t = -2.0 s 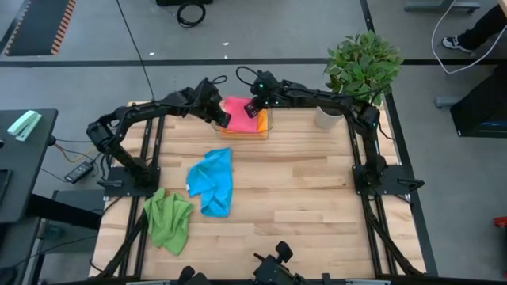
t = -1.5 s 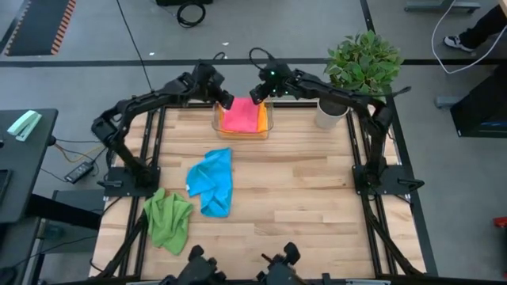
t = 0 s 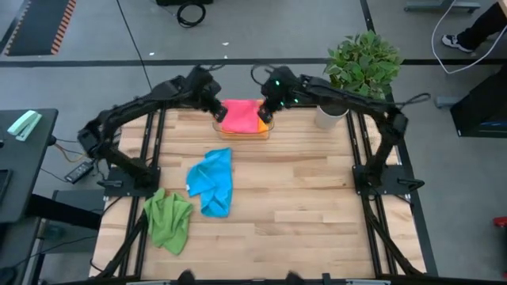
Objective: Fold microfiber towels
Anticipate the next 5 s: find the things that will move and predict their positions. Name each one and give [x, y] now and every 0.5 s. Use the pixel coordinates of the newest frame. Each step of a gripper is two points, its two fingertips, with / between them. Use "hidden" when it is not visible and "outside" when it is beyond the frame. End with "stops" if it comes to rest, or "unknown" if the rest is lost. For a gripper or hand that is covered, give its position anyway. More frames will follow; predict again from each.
blue microfiber towel: [212, 181] [212, 181] [212, 181] [216, 185] [229, 203] [235, 214] [236, 214] [239, 212] [249, 197] [248, 168] [245, 165]
robot's left gripper: [225, 108]/[226, 108] [207, 163]/[213, 167] [184, 183]/[196, 187] [200, 181]/[201, 182] [228, 226]/[228, 226] [224, 243]/[224, 243] [223, 241]/[223, 242] [221, 239]/[221, 240] [221, 226]/[221, 227] [213, 149]/[213, 151] [209, 206]/[209, 207]
robot's right gripper: [259, 107]/[259, 107] [287, 176]/[287, 175] [291, 191]/[291, 191] [290, 186]/[291, 186] [285, 185]/[285, 184] [256, 193]/[258, 185] [241, 207]/[238, 197] [245, 204]/[245, 203] [266, 175]/[266, 175] [282, 122]/[282, 122] [292, 196]/[292, 196]

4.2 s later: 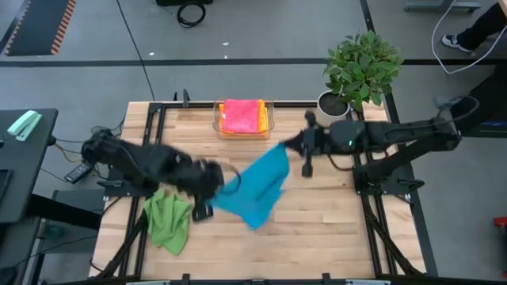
blue microfiber towel: [255, 188] [243, 154] [246, 172] [250, 190] [253, 207] [253, 207] [253, 207] [253, 207] [252, 209] [260, 217] [262, 219]
robot's left gripper: [216, 202]/[216, 203] [211, 153]/[211, 153] [222, 239]/[222, 240] [220, 228]/[221, 228] [225, 196]/[225, 197] [221, 188]/[222, 193] [225, 187]/[229, 196] [221, 194]/[221, 195] [219, 197]/[219, 198] [220, 226]/[220, 227] [234, 220]/[234, 220]
robot's right gripper: [278, 145]/[278, 145] [285, 135]/[285, 135] [295, 225]/[295, 225] [289, 215]/[289, 215] [285, 188]/[285, 188] [283, 183]/[283, 183] [282, 181]/[283, 180] [282, 189]/[284, 186] [287, 216]/[287, 216] [297, 210]/[297, 210] [295, 205]/[295, 205]

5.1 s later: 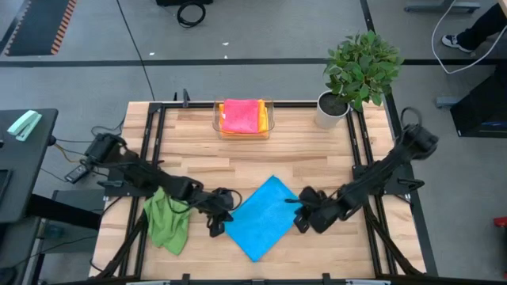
robot's left gripper: [232, 221]/[232, 221] [235, 230]/[235, 230] [253, 229]/[253, 230] [234, 225]/[234, 225] [232, 232]/[232, 232] [240, 234]/[240, 234] [236, 228]/[236, 228] [240, 242]/[237, 245] [247, 243]/[238, 252] [247, 244]/[242, 250] [245, 247]/[244, 249]
robot's right gripper: [295, 211]/[296, 211] [300, 201]/[300, 201] [294, 187]/[294, 187] [271, 249]/[271, 249] [275, 259]/[275, 259] [277, 247]/[278, 247] [282, 252]/[282, 252] [286, 247]/[287, 246] [295, 261]/[293, 250] [295, 259]/[292, 247] [295, 257]/[291, 246]

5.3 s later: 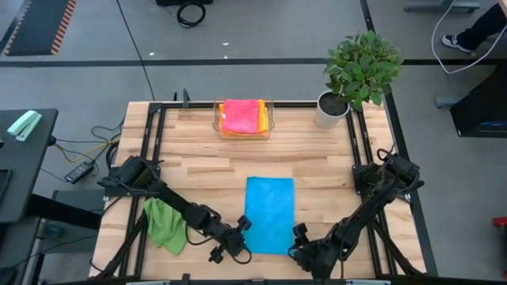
robot's left gripper: [246, 245]/[246, 246] [247, 245]/[247, 246] [250, 246]/[250, 246] [252, 215]/[252, 215] [253, 205]/[253, 205] [254, 206]/[254, 206] [254, 201]/[254, 201] [252, 196]/[254, 200] [249, 194]/[255, 200] [248, 203]/[255, 210] [243, 202]/[254, 208]
robot's right gripper: [294, 259]/[290, 249] [291, 254]/[291, 253] [294, 259]/[294, 258] [299, 219]/[299, 218] [296, 209]/[296, 209] [295, 209]/[295, 209] [298, 205]/[298, 204] [297, 207]/[299, 204] [296, 196]/[304, 187] [300, 205]/[309, 198] [296, 209]/[306, 203]

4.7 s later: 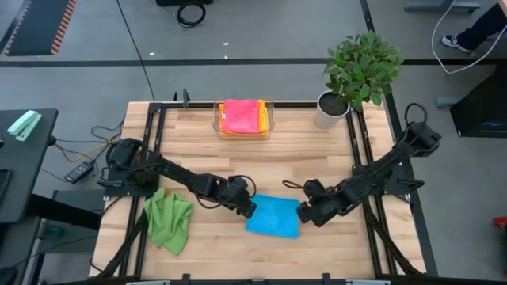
blue microfiber towel: [273, 215] [273, 215] [273, 215] [274, 211] [260, 162] [248, 123] [244, 118] stops
robot's left gripper: [244, 203]/[252, 208] [247, 199]/[256, 205] [250, 198]/[256, 201] [252, 195]/[252, 195] [245, 158]/[245, 158] [228, 118]/[229, 119] [223, 106]/[224, 106] [225, 108]/[225, 108] [221, 108]/[228, 111] [211, 103]/[221, 109] [189, 164]/[194, 171]
robot's right gripper: [300, 209]/[309, 203] [293, 209]/[303, 202] [288, 206]/[293, 202] [288, 198]/[288, 198] [270, 157]/[270, 156] [258, 118]/[258, 118] [259, 109]/[259, 109] [258, 105]/[258, 105] [259, 106]/[262, 103] [263, 96]/[270, 88] [254, 163]/[258, 152]

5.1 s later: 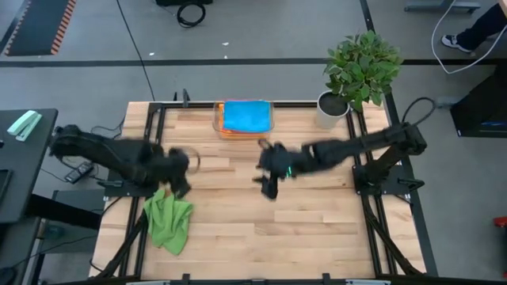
green microfiber towel: [168, 220] [168, 220] [180, 223] [217, 224] [231, 209] [232, 207] [233, 205] stops
robot's left gripper: [183, 178]/[188, 184] [164, 221]/[167, 230] [179, 231]/[179, 232] [242, 205]/[242, 206] [241, 177]/[244, 181] [221, 168]/[227, 176] [215, 198]/[220, 205] [205, 215]/[210, 221] [210, 221]/[210, 222] stops
robot's right gripper: [253, 177]/[257, 165] [248, 214]/[254, 204] [248, 219]/[255, 209] [262, 231]/[267, 219] [271, 221]/[276, 208] [260, 195]/[268, 192] [257, 199]/[265, 197] [260, 198]/[264, 197] [268, 192]/[271, 185] [261, 184]/[260, 176] [264, 178]/[263, 176]

